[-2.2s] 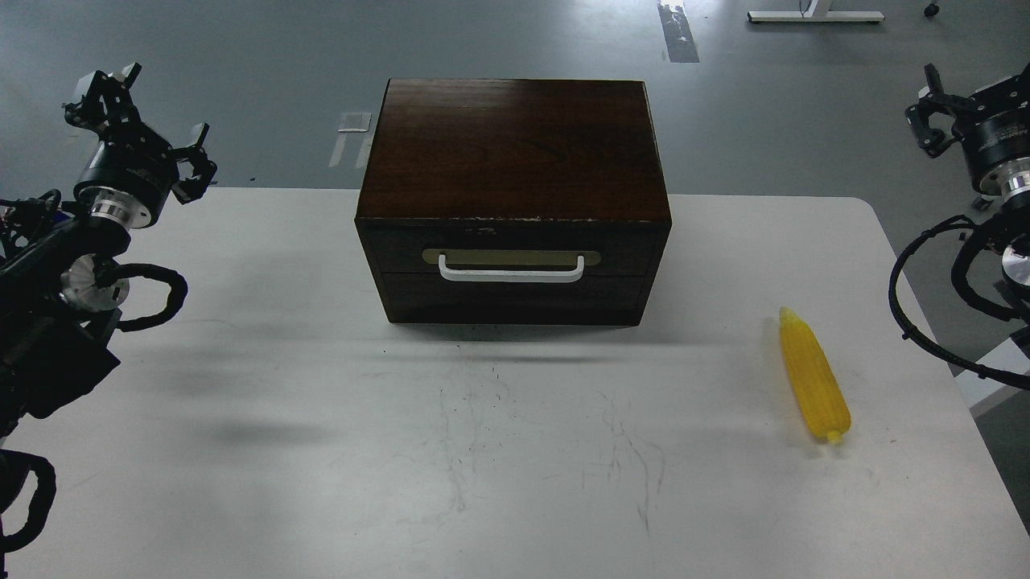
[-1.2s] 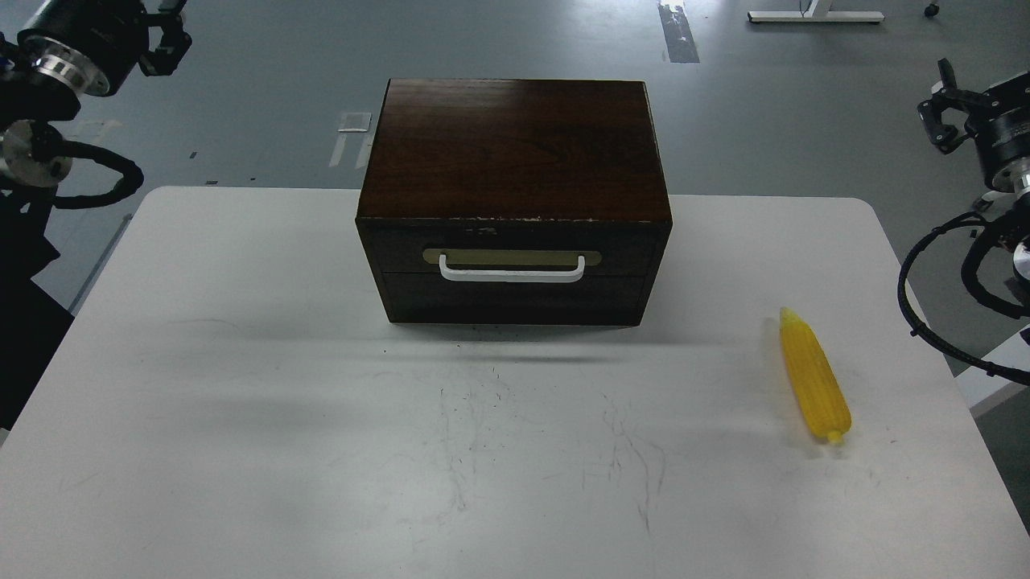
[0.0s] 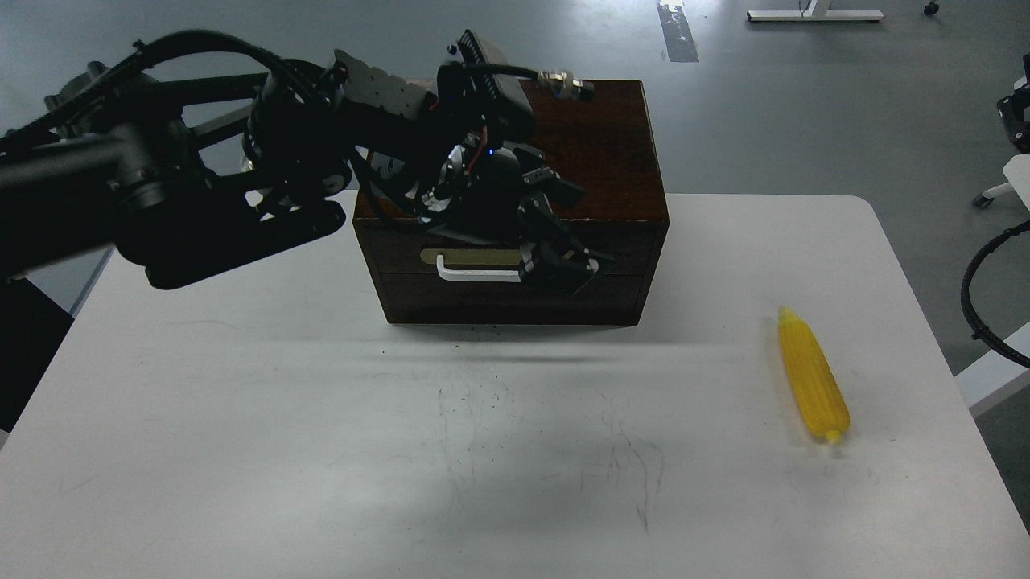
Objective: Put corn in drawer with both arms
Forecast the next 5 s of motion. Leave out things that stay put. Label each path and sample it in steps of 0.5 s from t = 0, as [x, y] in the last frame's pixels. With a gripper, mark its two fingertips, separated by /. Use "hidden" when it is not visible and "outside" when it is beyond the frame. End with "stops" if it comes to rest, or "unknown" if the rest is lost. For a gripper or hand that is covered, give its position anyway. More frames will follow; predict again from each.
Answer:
dark wooden drawer with white handle: [512, 246] [512, 246] [512, 246] [512, 247] [512, 248] [512, 251] [512, 255] [512, 268] [512, 277] stops
robot's left gripper: [634, 236]/[600, 175] [553, 324]/[541, 258] [525, 318]/[516, 252] [513, 327]/[505, 266] [515, 323]/[509, 278] [516, 336]/[512, 289] [522, 339]/[519, 292] [532, 355]/[531, 315] [539, 365]/[540, 324] [544, 369]/[546, 327] [606, 331]/[589, 253]

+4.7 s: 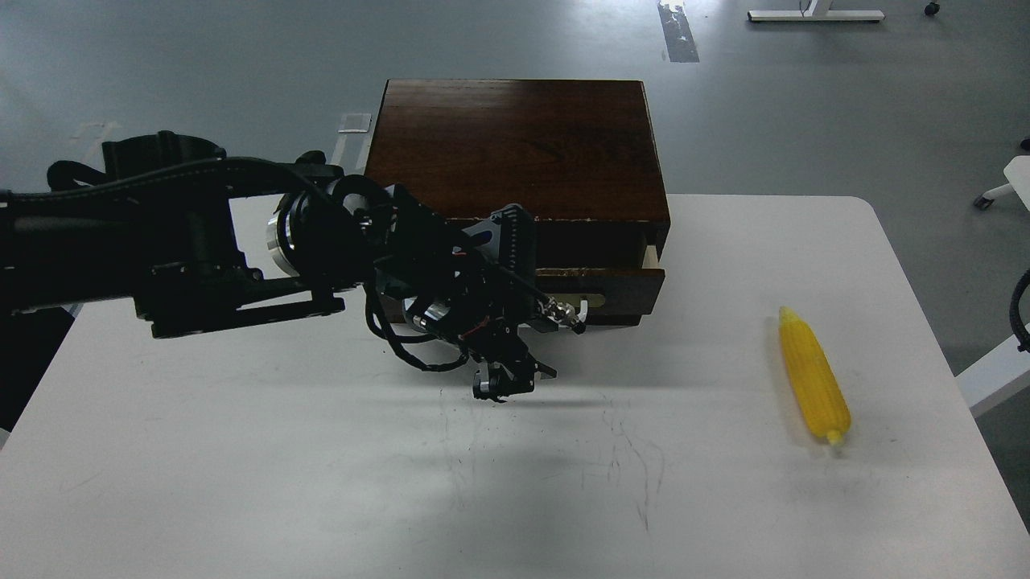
yellow corn cob: [814, 376] [814, 376] [814, 376] [814, 376] [814, 376] [814, 376] [814, 371] [768, 234] [606, 144] [575, 189] [570, 216]
robot's left gripper: [544, 371]/[546, 324] [606, 293]/[578, 223] [594, 114]/[549, 118] outside outside outside outside outside outside outside outside
robot's right gripper: outside outside outside [911, 107]/[944, 154] [807, 272]/[865, 283] [779, 330]/[830, 335] [789, 348]/[804, 349] [768, 199]/[773, 199] [576, 118]/[578, 116] [531, 187]/[532, 184] [549, 221]/[551, 213]

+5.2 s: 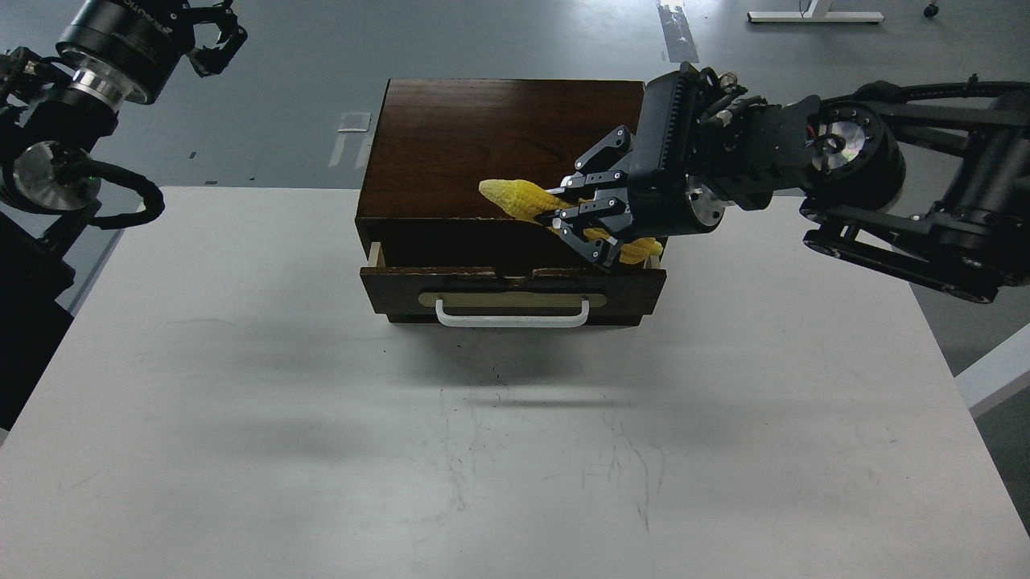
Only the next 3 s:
yellow corn cob: [571, 222] [543, 225] [533, 228] hidden [533, 232] [548, 247] [555, 260]
robot's left gripper: outside outside outside outside outside outside/[247, 11] outside/[260, 46]
robot's right gripper: [543, 219]/[545, 211] [514, 226]/[516, 215] [503, 250]/[512, 201] [505, 255]/[516, 192] [533, 52]/[587, 23] outside [977, 1]/[886, 60]

